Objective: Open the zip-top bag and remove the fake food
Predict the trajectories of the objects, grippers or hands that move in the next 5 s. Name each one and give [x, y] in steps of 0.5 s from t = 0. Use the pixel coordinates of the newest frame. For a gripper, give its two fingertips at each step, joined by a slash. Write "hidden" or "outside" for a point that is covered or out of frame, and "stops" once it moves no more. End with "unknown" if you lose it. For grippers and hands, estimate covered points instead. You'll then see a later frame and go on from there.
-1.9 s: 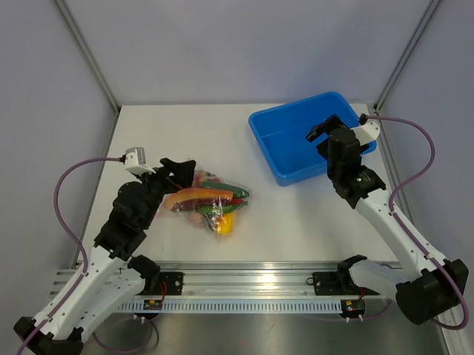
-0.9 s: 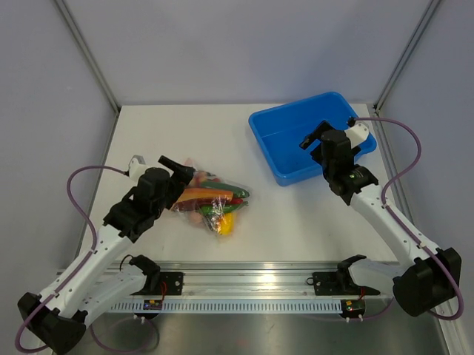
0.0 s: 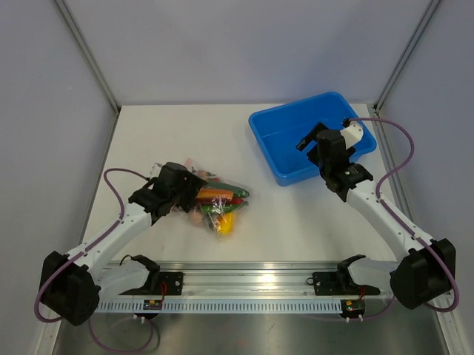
clear zip-top bag of fake food: [205, 197] [209, 195] [202, 193] [200, 194] [200, 194] [200, 191] [199, 182] stops
robot's left gripper: [197, 199]/[206, 182] [201, 188]/[201, 188] [185, 185]/[185, 185] [172, 198]/[178, 177] [170, 199]/[178, 176] [169, 201]/[177, 177] [169, 201]/[177, 178] [167, 201]/[176, 178] [166, 202]/[177, 179] [160, 204]/[171, 181] [153, 204]/[161, 180]
robot's right gripper: [303, 140]/[324, 155] [291, 143]/[312, 154] [254, 155]/[276, 157] [222, 181]/[241, 170] [225, 204]/[243, 189] [238, 185]/[238, 185] [229, 151]/[229, 151] [221, 155]/[241, 147] [223, 171]/[243, 163] [223, 191]/[240, 181] [236, 173]/[236, 173]

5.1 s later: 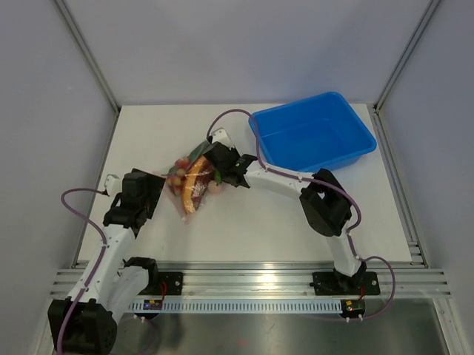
robot's left gripper: [153, 202]/[161, 179] [158, 201]/[167, 178] [165, 203]/[174, 183] [172, 198]/[180, 180] [167, 200]/[175, 181] [167, 198]/[175, 180] [177, 185]/[178, 182] [177, 182]/[177, 182] [168, 180]/[168, 180] [168, 187]/[168, 187] [181, 191]/[181, 191]
robot's right gripper: [236, 164]/[238, 163] [226, 163]/[249, 155] [222, 172]/[245, 165] [219, 174]/[242, 166] [219, 175]/[242, 167] [219, 176]/[241, 168] [218, 177]/[240, 169] [216, 180]/[238, 172] [210, 192]/[232, 188] [206, 191]/[227, 186] [205, 169]/[225, 165]

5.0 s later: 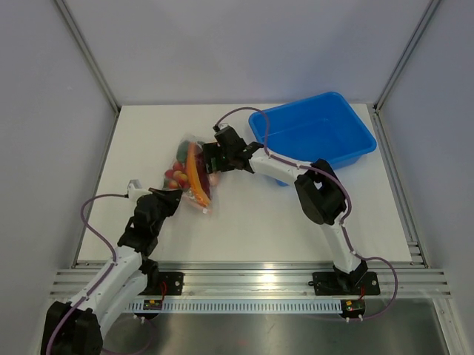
clear zip-top bag of fake food: [193, 172] [196, 170] [197, 168] [199, 167] [200, 166] [201, 166] [201, 167] [203, 164] [207, 158] stops
robot's left gripper: [180, 190]/[180, 190] [184, 188]/[184, 188] [185, 185]/[185, 185] [187, 181]/[188, 181] [190, 179]/[190, 179] [189, 180]/[190, 177] [185, 179]/[197, 166] [195, 175]/[211, 170] [211, 172]/[233, 176] [220, 175]/[240, 187] [217, 177]/[234, 190]
robot's right gripper: [206, 170]/[226, 167] [210, 172]/[231, 168] [215, 186]/[234, 193] [211, 183]/[227, 190] [209, 186]/[220, 194] [213, 189]/[213, 189] [220, 185]/[220, 185] [225, 177]/[225, 177] [235, 167]/[235, 167] stops

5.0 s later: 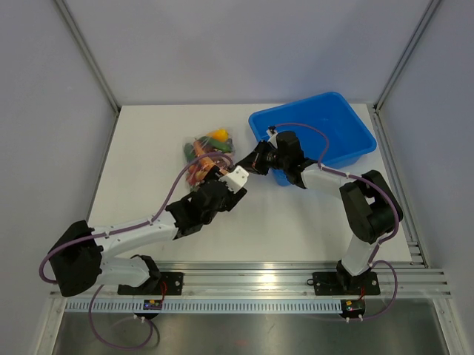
clear zip-top bag of fake food: [209, 157] [209, 158] [211, 158] [212, 162] [214, 164] [215, 165] [215, 165] [214, 165] [215, 165] [218, 164] [219, 163]
robot's left gripper: [217, 176]/[234, 190] [225, 182]/[228, 185] [225, 180]/[225, 180] [223, 178]/[223, 178] [221, 179]/[224, 182] [211, 174]/[225, 183] [208, 174]/[224, 183] [207, 174]/[223, 184] [210, 176]/[228, 188] [213, 184]/[232, 202] [217, 191]/[234, 208]
robot's right gripper: [236, 166]/[236, 166] [236, 165]/[236, 165] [236, 164]/[236, 164] [233, 162]/[243, 169] [234, 162]/[245, 167] [234, 179]/[251, 181] [238, 179]/[258, 180] [238, 183]/[238, 183] [230, 182]/[230, 182] [237, 174]/[237, 174] [237, 174]/[237, 174]

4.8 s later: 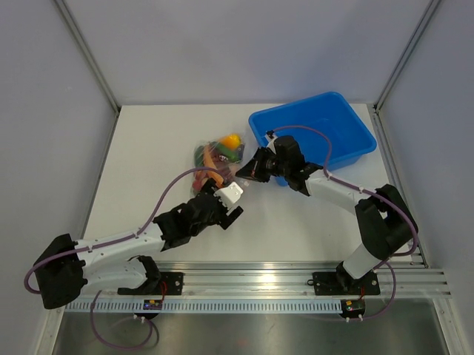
clear zip-top bag of fake food: [219, 163] [220, 163] [220, 164] [218, 168] [218, 170] [218, 174] stops
robot's left gripper: [217, 191]/[235, 209] [217, 188]/[232, 201] [222, 191]/[223, 192] [217, 191]/[217, 191] [212, 188]/[212, 188] [207, 186]/[207, 186] [204, 185]/[204, 185] stops
robot's right gripper: [237, 174]/[237, 174] [236, 174]/[236, 174] [235, 173]/[235, 173] [233, 167]/[243, 172] [242, 160]/[253, 162] [249, 173]/[264, 162] [241, 188]/[250, 170] [235, 196]/[241, 180] [234, 191]/[238, 182] [231, 191]/[234, 183] [231, 187]/[231, 187]

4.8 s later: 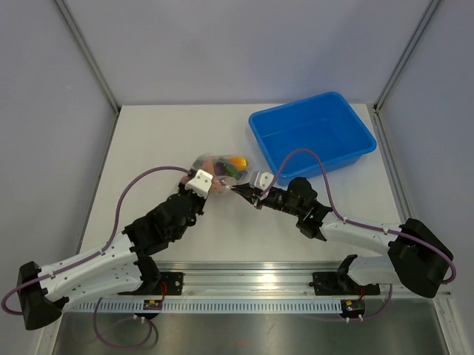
clear zip-top bag of fake food: [218, 174] [220, 174] [222, 176] [223, 178] [224, 181] [224, 181] [224, 180] [226, 179] [228, 177] [230, 176] [233, 176]
robot's left gripper: [203, 185]/[203, 185] [197, 180]/[214, 189] [217, 184]/[231, 198] [225, 187]/[235, 199] [226, 187]/[233, 197] [231, 193]/[234, 196] [233, 194]/[234, 196] [234, 193]/[235, 194] [229, 198]/[230, 199] [226, 205]/[227, 206] [226, 212]/[227, 213]
robot's right gripper: [232, 187]/[232, 187] [233, 185]/[233, 185] [233, 187]/[233, 187] [234, 190]/[234, 190] [234, 194]/[234, 194] [233, 195]/[233, 195] [237, 192]/[237, 192] [244, 185]/[244, 185] [251, 177]/[251, 177] [258, 173]/[258, 173] [263, 169]/[263, 169]

